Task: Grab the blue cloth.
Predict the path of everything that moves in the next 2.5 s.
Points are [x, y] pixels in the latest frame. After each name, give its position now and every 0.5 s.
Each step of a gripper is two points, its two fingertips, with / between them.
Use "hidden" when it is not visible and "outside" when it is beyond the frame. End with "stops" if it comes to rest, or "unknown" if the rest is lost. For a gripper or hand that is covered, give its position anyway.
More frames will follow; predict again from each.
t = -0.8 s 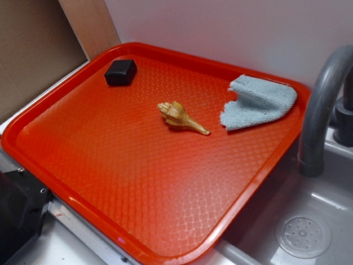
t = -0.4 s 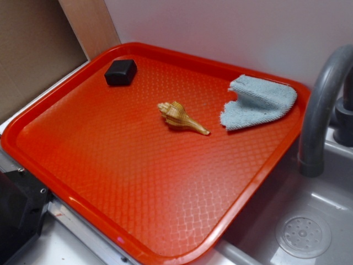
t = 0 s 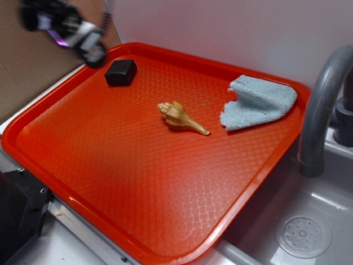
light blue cloth: [258, 103] [258, 103] [258, 103] [259, 103] [246, 97] [209, 83]
robot's right gripper: [75, 50]/[98, 62] [173, 85]/[192, 102] [208, 104]/[228, 125] [237, 86]/[260, 104] [245, 94]/[263, 108] [208, 86]/[219, 91]

